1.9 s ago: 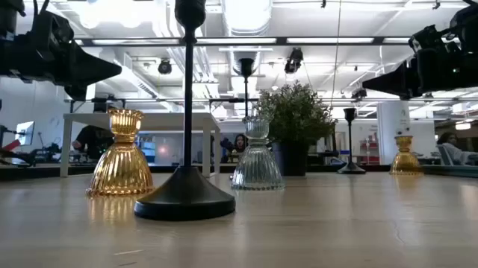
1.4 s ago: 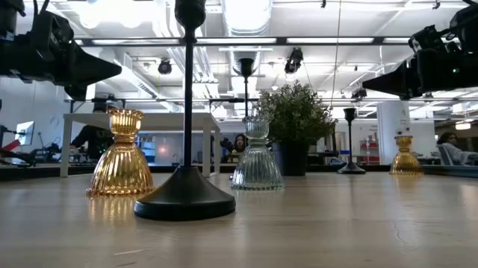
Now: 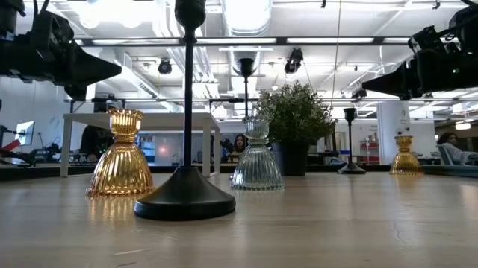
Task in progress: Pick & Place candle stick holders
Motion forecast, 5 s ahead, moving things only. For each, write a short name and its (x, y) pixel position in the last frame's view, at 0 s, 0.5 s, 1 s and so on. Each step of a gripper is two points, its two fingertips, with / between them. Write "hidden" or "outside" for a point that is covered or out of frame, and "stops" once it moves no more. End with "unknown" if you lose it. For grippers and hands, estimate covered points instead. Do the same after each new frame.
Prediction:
robot's left gripper: (120, 80)/(120, 79) (120, 79)/(120, 79) (120, 80)/(120, 79) (120, 80)/(120, 79) (120, 79)/(120, 79) (122, 71)/(121, 70) (118, 30)/(118, 29) (115, 27)/(115, 26) stops
robot's right gripper: (363, 86)/(363, 86) outside outside outside (382, 12)/(382, 12) (415, 77)/(415, 77) (422, 99)/(422, 99) (404, 100)/(409, 100) (396, 120)/(413, 120) (399, 134)/(413, 133) (398, 145)/(407, 145)

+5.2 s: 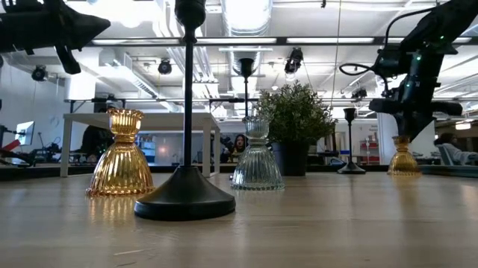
amber ribbed glass candle holder: (403, 156) (391, 120) (379, 83) (367, 46) (296, 20) (245, 2) (224, 2) (220, 3) (220, 5) stops
robot's left gripper: (114, 27)/(114, 26) (115, 27)/(114, 26) (115, 29)/(115, 28) (115, 32)/(115, 32) (122, 18)/(124, 10) (139, 0)/outside outside outside outside outside (237, 8)/outside
robot's right gripper: (404, 145)/(406, 145) (419, 126)/(419, 126) (411, 108)/(411, 108) (372, 29)/(372, 29) (305, 2)/(305, 2) outside outside outside outside outside outside

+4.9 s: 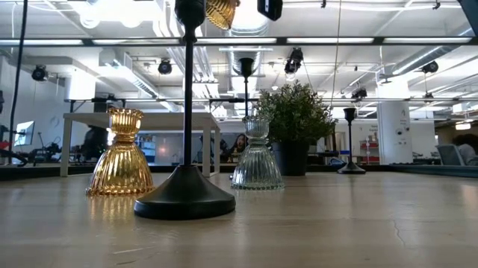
amber ribbed glass candle holder: (221, 7) (220, 10) (220, 13) (210, 27) (201, 41) (191, 54) (198, 78) (204, 99) (200, 102) stops
robot's left gripper: (236, 6)/outside (236, 7)/outside (236, 8)/(236, 1) (226, 5)/outside (200, 5)/outside (195, 50)/(199, 46) (204, 79)/(209, 77) (206, 99)/(211, 97) (201, 105)/(207, 103) (201, 107)/(207, 106) (202, 110)/(208, 107)
robot's right gripper: outside outside outside outside/(265, 16) (298, 6)/(304, 16) (326, 35)/(333, 42) (334, 46)/(339, 54) stops

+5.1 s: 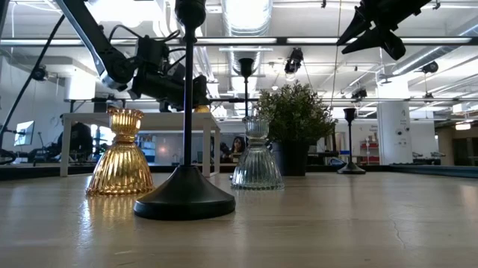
robot's left gripper: (202, 110)/(208, 108) (199, 113)/(207, 110) (194, 116)/(206, 112) (194, 106)/(206, 102) (186, 100)/(198, 96) (170, 85)/(181, 78) (150, 44)/(152, 26) (135, 11)/outside (132, 1)/outside outside outside
robot's right gripper: (337, 45)/(341, 52) (337, 46)/(341, 51) (337, 45)/(341, 52) (337, 46)/(341, 51) (337, 45)/(341, 52) (337, 46)/(341, 51) (336, 41)/(338, 47) (350, 28)/(351, 31) (382, 8)/(382, 10) (384, 8)/(385, 10) outside

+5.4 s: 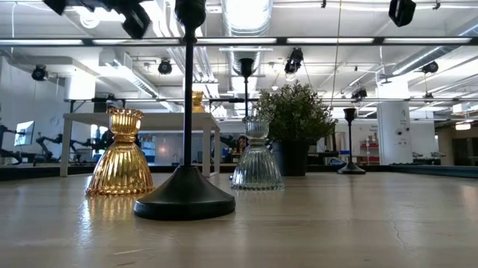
amber ribbed glass candle holder: (122, 153) (122, 153) (122, 153) (122, 153) (122, 153) (122, 153) (122, 153) (128, 153) (139, 153) (145, 153) (143, 153)
robot's left gripper: (159, 4)/(159, 4) (187, 12)/(187, 12) (204, 45)/(204, 45) (213, 84)/(213, 84) (233, 66)/(232, 63) (214, 93)/(208, 82) (222, 116)/(203, 109) (244, 130)/(224, 128) (255, 124)/(235, 122) (248, 117)/(229, 117) (236, 121)/(215, 120)
robot's right gripper: outside outside outside outside (358, 1)/(358, 1) (360, 6)/(360, 6) stops

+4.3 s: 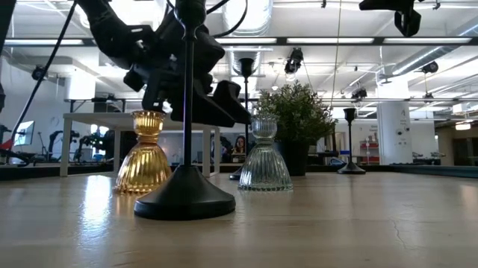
amber ribbed glass candle holder: (146, 153) (144, 153) (143, 153) (143, 153) (137, 153) stops
clear ribbed glass candle holder: (265, 154) (265, 154) (265, 154) (265, 154) (269, 153) (273, 153) (273, 153) (275, 153) (273, 131) (248, 83) (196, 55)
robot's left gripper: (252, 120)/(233, 122) (233, 128)/(211, 126) (245, 111)/(227, 117) (257, 132)/(237, 141) (267, 122)/(245, 120) (278, 117)/(254, 114) (293, 131)/(269, 125) (292, 128)/(277, 123) (288, 109)/(274, 102) (265, 59)/(257, 51) (208, 37)/(204, 27)
robot's right gripper: (359, 8)/(359, 8) (359, 9)/(359, 9) (359, 9)/(359, 9) (359, 10)/(359, 10) (359, 11)/(359, 11) (366, 0)/(366, 0) outside stops

